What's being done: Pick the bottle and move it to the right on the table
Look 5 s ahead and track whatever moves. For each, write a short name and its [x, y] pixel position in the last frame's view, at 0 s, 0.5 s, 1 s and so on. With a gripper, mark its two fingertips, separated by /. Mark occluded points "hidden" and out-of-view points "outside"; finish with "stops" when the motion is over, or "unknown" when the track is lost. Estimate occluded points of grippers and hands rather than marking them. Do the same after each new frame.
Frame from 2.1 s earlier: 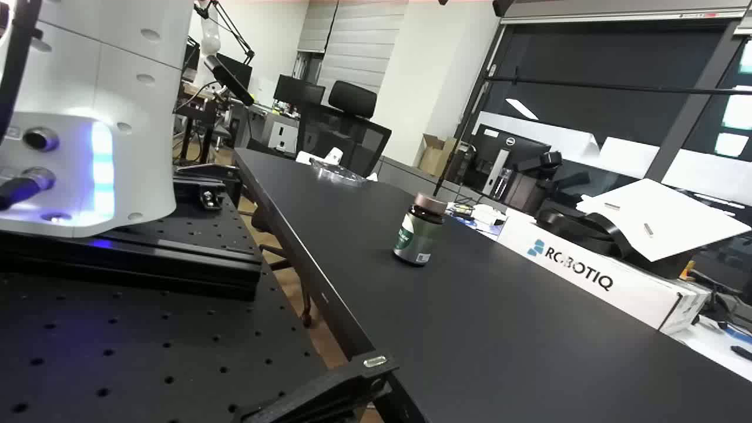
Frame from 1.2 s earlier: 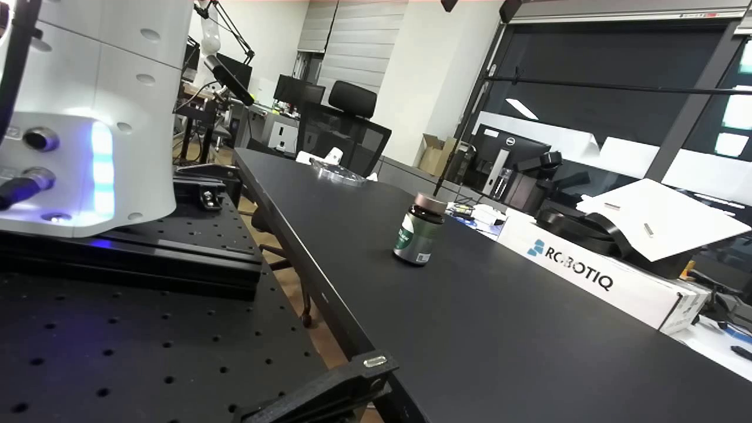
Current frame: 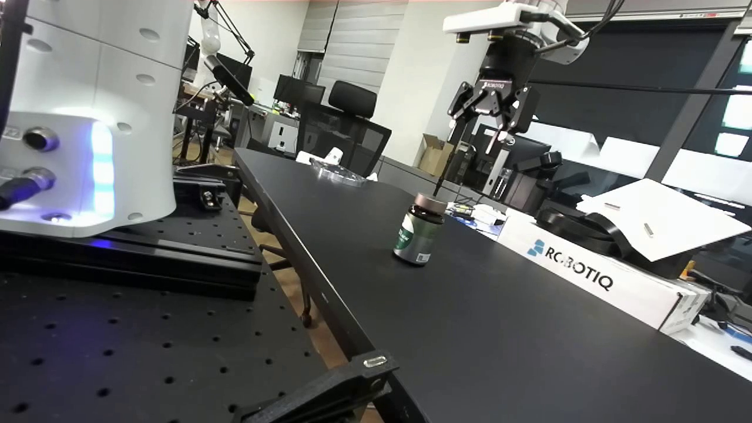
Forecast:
dark bottle with green label: [419, 230] [419, 230] [419, 230] [419, 231] [424, 227] [471, 195] [562, 196] [664, 253] [680, 358] [696, 389] [696, 386]
gripper: [491, 156]/[454, 145] [468, 188]/[437, 174] [457, 201]/[427, 186] [445, 213]/[421, 199] [439, 211]/[421, 200] [495, 169]/[471, 160] [596, 165]/[557, 156] [724, 214]/[655, 199] [743, 324]/[664, 291] outside/[680, 326] outside/[682, 321]

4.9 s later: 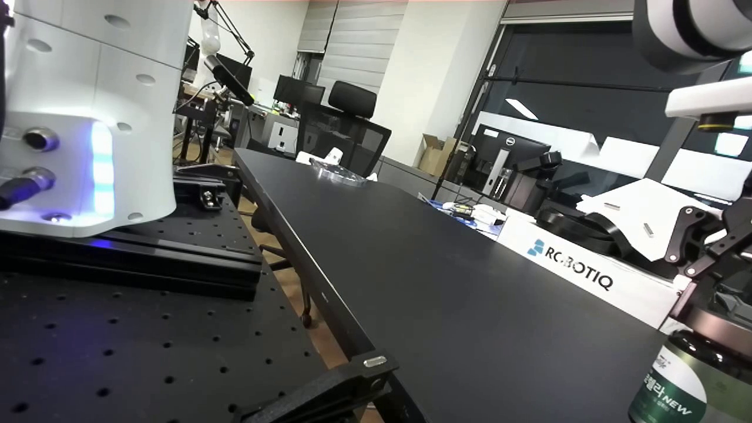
dark bottle with green label: [700, 389] [686, 379] [678, 387] stops
gripper: outside/[686, 323] [746, 361]/[672, 319] [736, 370]/[665, 327] outside/[654, 294] outside/[679, 197] outside/[695, 198] outside/[696, 267] outside/[690, 302] outside/[680, 315] outside/[668, 318] [737, 376]/[635, 312]

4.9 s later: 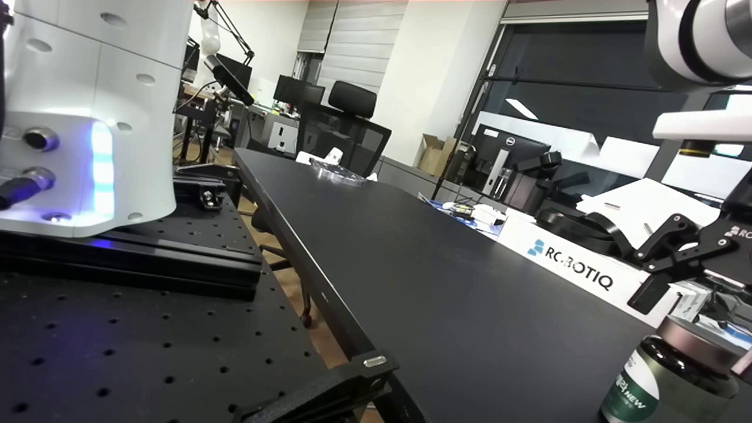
dark bottle with green label: [674, 388] [674, 388] [674, 388] [674, 388] [674, 388] [672, 387] [669, 387] [704, 404] [724, 414] [647, 370] [631, 358]
gripper: [740, 376]/[640, 312] outside/[641, 320] outside/[639, 316] outside/[629, 309] outside/[627, 311] outside/[632, 316] [729, 373]/[648, 331] outside/[675, 347] outside/[709, 363] [696, 352]/[653, 323] [673, 339]/[639, 313]

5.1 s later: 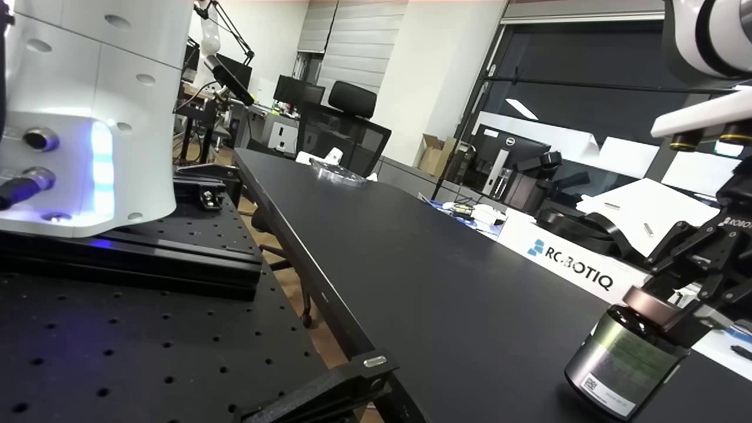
dark bottle with green label: [629, 356] [629, 355] [640, 338] [674, 346] [685, 349] [701, 365] [727, 392] [751, 417] stops
gripper: [673, 338]/[639, 312] [673, 338]/[639, 312] [672, 324]/[658, 302] [708, 331]/[714, 313] [705, 335]/[711, 316] [705, 335]/[711, 316] outside outside outside outside outside

